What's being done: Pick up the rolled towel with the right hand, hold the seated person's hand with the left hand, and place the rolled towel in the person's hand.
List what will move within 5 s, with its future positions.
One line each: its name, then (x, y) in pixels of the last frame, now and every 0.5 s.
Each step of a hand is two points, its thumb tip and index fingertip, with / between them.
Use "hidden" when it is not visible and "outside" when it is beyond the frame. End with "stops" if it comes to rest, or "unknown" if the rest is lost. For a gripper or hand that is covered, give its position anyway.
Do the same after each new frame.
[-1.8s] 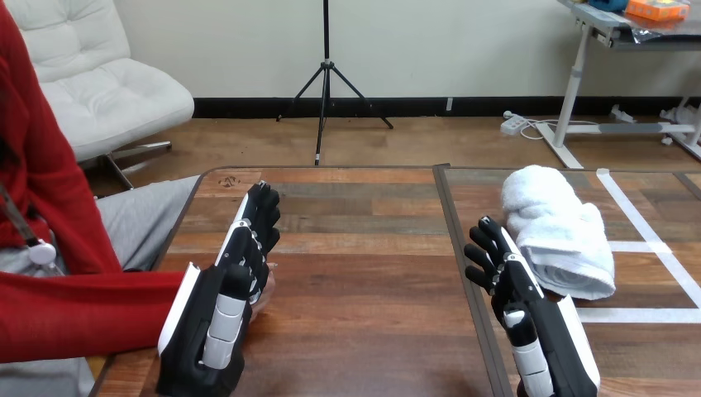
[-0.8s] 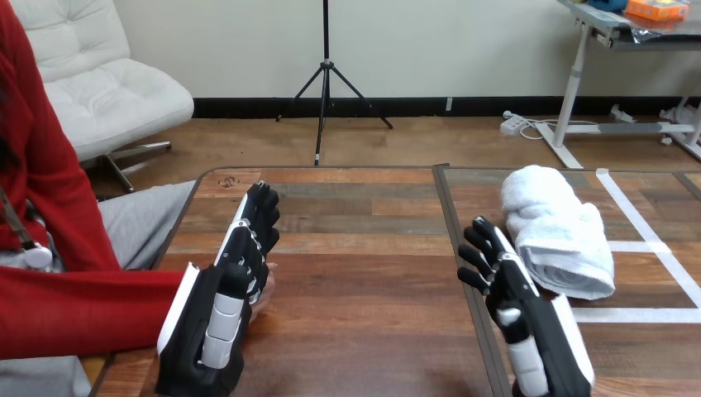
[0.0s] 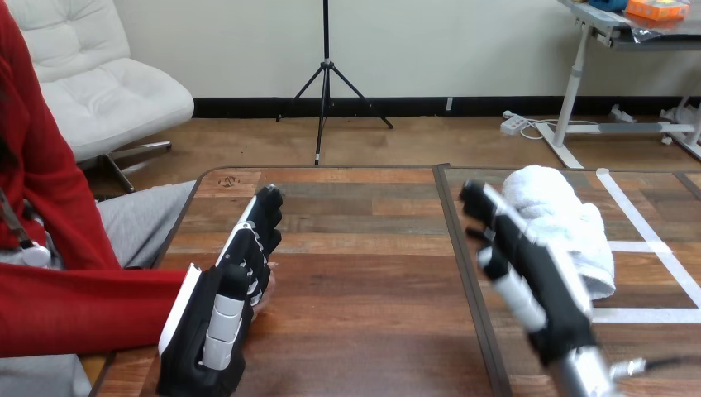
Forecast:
left robot hand: (234, 270)/(271, 185) (234, 270)/(275, 186) (234, 269)/(278, 187) (236, 268)/(281, 188) (239, 263)/(283, 183) (241, 260)/(285, 180) (241, 260)/(287, 181) (241, 260)/(288, 182) (240, 260)/(292, 186) (239, 261)/(296, 190) (238, 261)/(300, 194)
right robot hand: (485, 256)/(470, 184) (503, 192)/(497, 137) (537, 144)/(536, 90) (556, 97)/(565, 44) (552, 65)/(582, 15) (542, 64)/(593, 14) (529, 107)/(595, 49) (516, 149)/(598, 84) (513, 165)/(593, 104) (509, 180)/(587, 123) (506, 195)/(582, 143)

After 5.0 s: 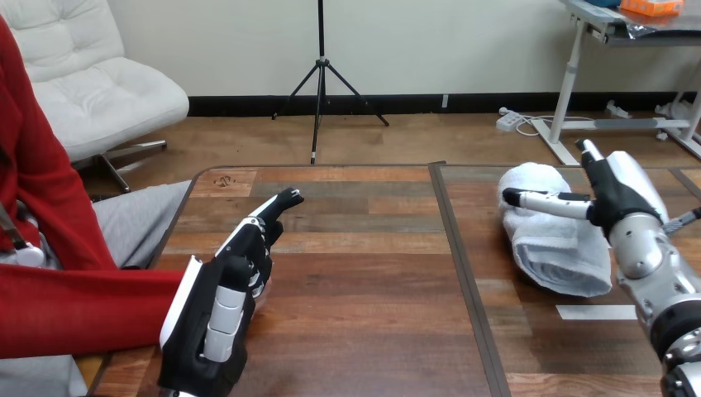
rolled white towel: (556, 231) (556, 231) (556, 231) (558, 232) (563, 232) (570, 234) (570, 240) (570, 246) (566, 248) (562, 249) (559, 250)
left robot hand: (238, 261)/(300, 194) (236, 262)/(300, 196) (233, 263)/(299, 198) (229, 261)/(300, 199) (220, 257)/(302, 196) (211, 251)/(302, 194) (201, 247)/(296, 191) (192, 243)/(290, 189) (188, 242)/(286, 192) (184, 242)/(283, 195) (183, 240)/(281, 196)
right robot hand: (506, 195)/(582, 143) (498, 207)/(571, 154) (491, 220)/(561, 164) (489, 233)/(556, 175) (497, 249)/(562, 184) (507, 267)/(570, 194) (519, 263)/(574, 200) (529, 260)/(576, 206) (529, 259)/(568, 208) (528, 258)/(560, 211) (526, 257)/(555, 213)

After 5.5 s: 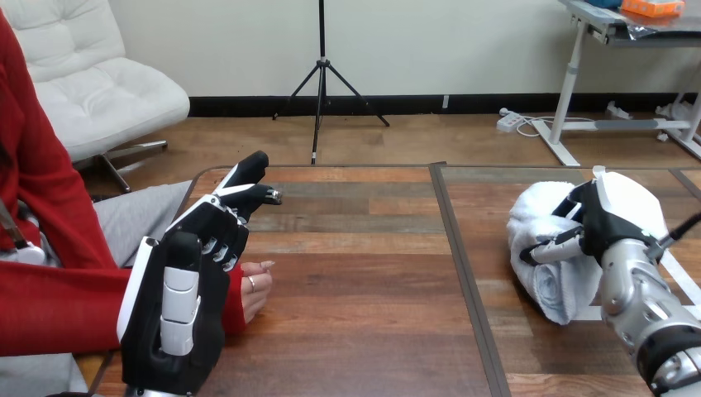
rolled white towel: (555, 251) (551, 248) (547, 245) (542, 239) (539, 216) (540, 203) (539, 202) stops
left robot hand: (184, 237)/(280, 196) (227, 244)/(283, 205) (265, 255)/(278, 209) (279, 277)/(239, 193) (279, 288)/(215, 170) (275, 280)/(214, 157) (277, 289)/(224, 166) (269, 316)/(232, 200) (262, 344)/(240, 234) (255, 353)/(243, 248) (250, 349)/(238, 247)
right robot hand: (522, 256)/(552, 215) (521, 251)/(553, 213) (519, 247)/(554, 211) (517, 240)/(554, 205) (515, 221)/(553, 185) (515, 208)/(554, 171) (513, 207)/(553, 169) stops

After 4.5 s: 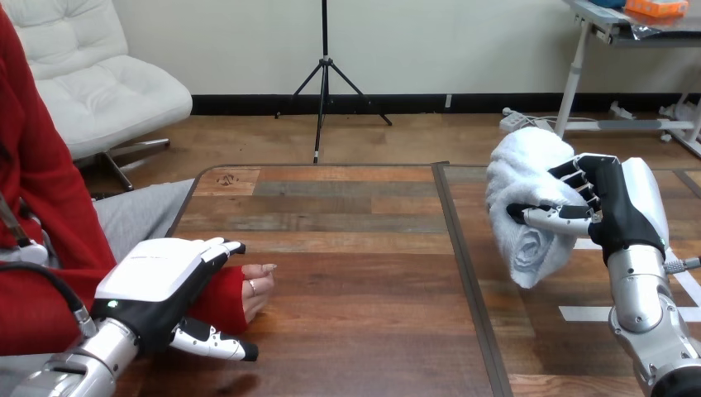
left robot hand: (255, 353)/(243, 248) (250, 349)/(238, 247) (234, 351)/(221, 247) (230, 352)/(216, 247) (224, 352)/(212, 248) (217, 350)/(216, 256) (213, 349)/(219, 274) (218, 349)/(218, 286) stops
human hand with red sleeve: (275, 267)/(273, 282) (275, 268)/(273, 283) (276, 269)/(273, 284) (277, 270)/(274, 285) (279, 272)/(275, 287) (286, 278)/(280, 291) (295, 292)/(287, 305) (301, 300)/(293, 314) (301, 291)/(296, 305) (299, 288)/(294, 303) (297, 286)/(293, 301)

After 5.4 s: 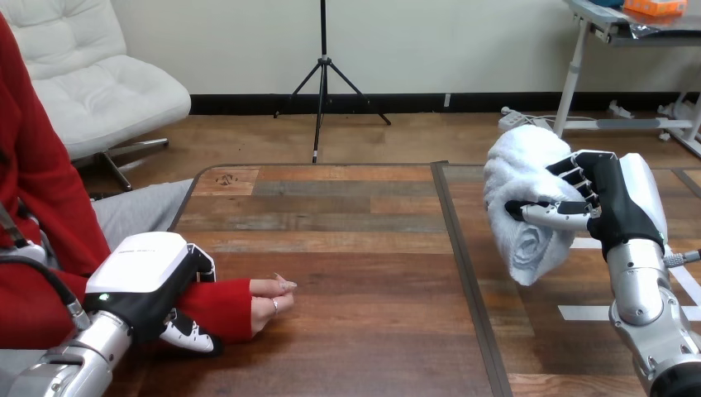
left robot hand: (220, 349)/(214, 285) (218, 347)/(215, 283) (216, 346)/(217, 281) (215, 345)/(219, 279) (214, 344)/(220, 277) (213, 344)/(219, 277) (213, 343)/(218, 277) (211, 343)/(214, 277) (208, 341)/(209, 278) stops

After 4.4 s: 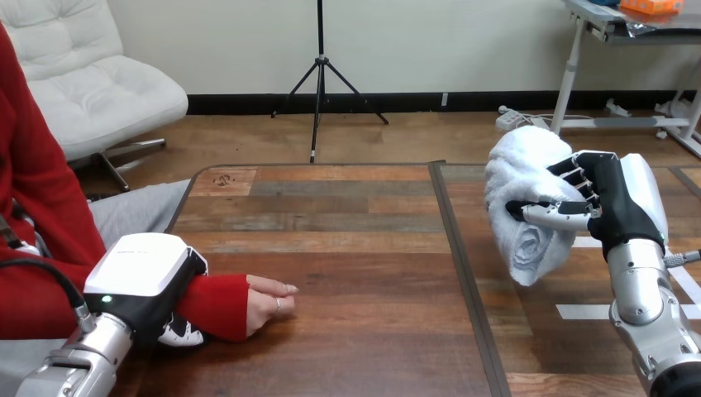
rolled white towel: (531, 202) (530, 203) (530, 204) (527, 205) (519, 204) (510, 203) (496, 200) (471, 196) (448, 202) (430, 223) (423, 239)
left robot hand: (206, 340)/(204, 280) (206, 340)/(203, 280) (205, 341)/(202, 281) (205, 341)/(202, 282) (206, 342)/(202, 282) (207, 343)/(203, 282) (210, 341)/(205, 280) (214, 337)/(209, 275) (217, 339)/(211, 276) (222, 339)/(217, 276) (226, 335)/(221, 271)
right robot hand: (508, 207)/(547, 169) (507, 208)/(545, 169) (506, 209)/(543, 170) (503, 209)/(541, 170) (495, 209)/(532, 170) (487, 209)/(524, 169) (473, 207)/(510, 166) (450, 204)/(485, 160) (428, 210)/(461, 164) (412, 228)/(444, 184) (405, 243)/(435, 199)
human hand with red sleeve: (297, 290)/(294, 304) (296, 289)/(293, 303) (296, 289)/(293, 303) (296, 288)/(294, 302) (296, 286)/(301, 300) (297, 284)/(308, 298) (299, 279)/(317, 298) (302, 269)/(327, 300) (304, 267)/(332, 304) (306, 262)/(340, 308) (307, 257)/(344, 304)

